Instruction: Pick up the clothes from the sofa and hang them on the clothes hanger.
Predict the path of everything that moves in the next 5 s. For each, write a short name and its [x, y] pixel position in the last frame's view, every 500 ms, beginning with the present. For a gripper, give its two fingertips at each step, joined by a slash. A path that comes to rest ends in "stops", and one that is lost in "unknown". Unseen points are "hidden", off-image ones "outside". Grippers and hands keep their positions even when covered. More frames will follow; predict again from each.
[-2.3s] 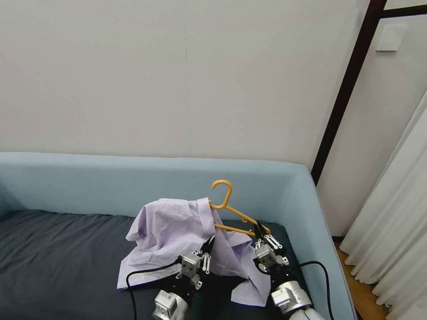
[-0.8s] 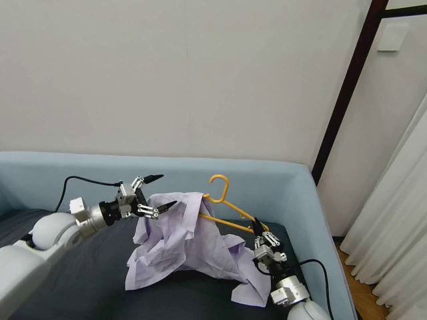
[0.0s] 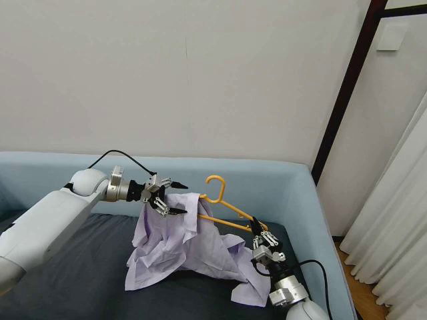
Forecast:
lavender short-sleeved shirt: [191, 249] [192, 250] [192, 251] [192, 250] [191, 248] [191, 248] [191, 248] [191, 248] [194, 246] [198, 242] [200, 236]
orange plastic hanger: [209, 206] [208, 207] [208, 210] [206, 207] [205, 203] [204, 202] [203, 202] [203, 202] [203, 203] [200, 204] [195, 203]
robot's left gripper: [186, 189]/[186, 210] [191, 204]/[190, 213] [188, 208]/[188, 210] [185, 205]/[185, 206] [183, 203]/[183, 204] [182, 203]/[182, 205] [181, 204]/[180, 205] [181, 204]/[181, 206] [180, 204]/[180, 206] [178, 210]/[178, 212] [177, 208]/[176, 210]
robot's right gripper: [254, 220]/[253, 221] [255, 218]/[254, 218] [256, 217]/[255, 218] [241, 227]/[230, 236] [259, 239]/[243, 255] [260, 232]/[245, 247] [249, 230]/[238, 242] [241, 235]/[238, 238] [253, 226]/[253, 226] [273, 201]/[273, 201] [281, 186]/[281, 186]

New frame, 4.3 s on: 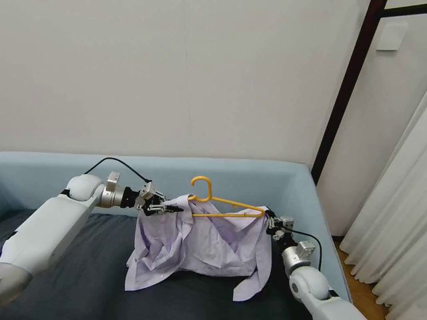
lavender short-sleeved shirt: [197, 244] [199, 238] [201, 233] [202, 236] [207, 236] [214, 226] [219, 226] [224, 238] [232, 250] [237, 253] [242, 255]
orange plastic hanger: [202, 205] [197, 203] [192, 202] [198, 203] [210, 189] [215, 173] [221, 173] [225, 192] [242, 212] [252, 216] [259, 217]
robot's left gripper: [181, 207]/[181, 209] [177, 212]/[177, 214] [171, 199]/[171, 200] [176, 215]/[176, 216] [192, 203]/[192, 203] [195, 191]/[195, 192] [198, 178]/[198, 178] [202, 194]/[202, 194] [218, 210]/[218, 210] [233, 214]/[233, 214] [238, 213]/[238, 214]
robot's right gripper: [267, 209]/[267, 209] [279, 192]/[279, 192] [278, 180]/[277, 180] [261, 180]/[261, 180] [249, 230]/[249, 230] [251, 251]/[248, 254] [269, 227]/[254, 242] [300, 188]/[283, 207] [300, 208]/[289, 229] [297, 232]/[294, 242] [297, 239]/[297, 240]

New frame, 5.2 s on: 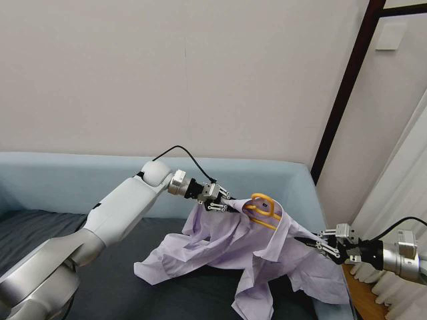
lavender short-sleeved shirt: [244, 255] [250, 236] [256, 225] [264, 218] [272, 211] [274, 209] [274, 203] [279, 196] [286, 188] [290, 191] [294, 201]
orange plastic hanger: [262, 217] [268, 193] [268, 174] [269, 164] [269, 154] [272, 149] [270, 141] [275, 130] [283, 120] [293, 125] [306, 142]
robot's left gripper: [243, 207]/[241, 212] [224, 169]/[222, 191] [216, 159]/[228, 183] [255, 199]/[267, 225] [272, 204]/[280, 220] [272, 202]/[273, 205] [266, 169]/[266, 169] [261, 175]/[261, 175] [267, 160]/[268, 160] [246, 167]/[252, 171] [217, 189]/[234, 202]
robot's right gripper: [298, 235]/[298, 236] [300, 219]/[299, 219] [303, 204]/[303, 205] [307, 184]/[306, 185] [308, 181]/[308, 182] [312, 177]/[312, 177] [311, 170]/[310, 170] [306, 170]/[306, 171] [319, 153]/[319, 153] [320, 148]/[319, 148] [332, 166]/[331, 167]

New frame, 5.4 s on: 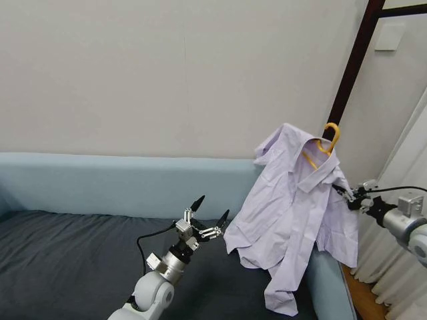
lavender short-sleeved shirt: [296, 209] [288, 185] [290, 160] [283, 169] [276, 152] [266, 151] [254, 156] [259, 160] [275, 164] [288, 166] [295, 162]
orange plastic hanger: [317, 155] [308, 127] [306, 100] [295, 115] [280, 100] [269, 91] [258, 86] [263, 91] [278, 100] [293, 106] [307, 93]
robot's left gripper: [205, 197]/[227, 210] [203, 202]/[226, 215] [211, 203]/[234, 217] [208, 206]/[231, 218] [209, 207]/[232, 218] [226, 195]/[248, 205] [245, 184]/[262, 193] [267, 182]/[274, 186] [263, 182]/[263, 182] [257, 156]/[257, 156] [260, 177]/[265, 178]
robot's right gripper: [337, 183]/[337, 184] [304, 171]/[304, 171] [327, 131]/[326, 131] [308, 151]/[307, 151] [297, 123]/[297, 123] [288, 123]/[287, 124] [285, 117]/[284, 117] [290, 116]/[290, 116] [306, 119]/[306, 120] [323, 139]/[322, 139] [327, 126]/[326, 126]

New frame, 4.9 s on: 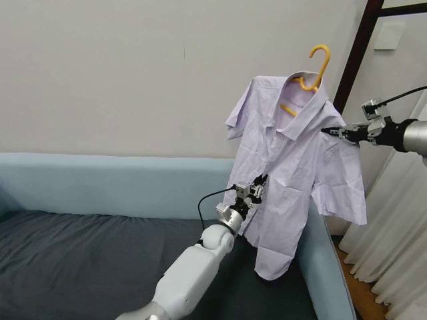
lavender short-sleeved shirt: [292, 165] [310, 148] [349, 139] [376, 135] [370, 119] [362, 113] [353, 114] [353, 115] [356, 118] [356, 124] [354, 133]
orange plastic hanger: [302, 97] [331, 77] [382, 64] [418, 50] [398, 42] [390, 37] [378, 40] [381, 43] [384, 45] [386, 48] [382, 51]
robot's left gripper: [267, 173]/[269, 174] [223, 193]/[235, 197] [214, 193]/[235, 199] [214, 192]/[235, 198] [196, 192]/[216, 198] [187, 193]/[207, 197] [185, 193]/[205, 197] [183, 194]/[203, 198] [178, 196]/[199, 199] stops
robot's right gripper: [324, 129]/[324, 130] [348, 109]/[348, 110] [414, 98]/[413, 98] outside [401, 78]/[400, 78] [396, 63]/[395, 63] [381, 64]/[380, 64] [382, 72]/[381, 72] [382, 75]/[382, 75] [385, 78]/[384, 78] [373, 64]/[357, 63]

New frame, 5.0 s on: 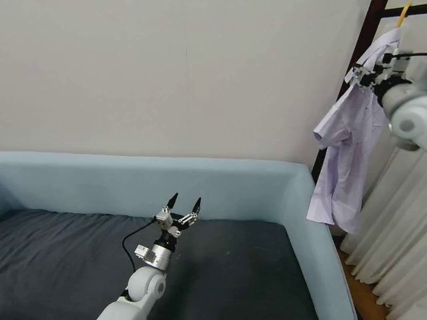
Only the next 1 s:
lavender short-sleeved shirt: [354, 133] [355, 129] [357, 125]
robot's left gripper: [178, 195]/[198, 199] [172, 202]/[197, 203] [168, 220]/[194, 220]
robot's right gripper: [373, 64]/[357, 63] [323, 127]/[297, 135] [353, 213]/[321, 214]

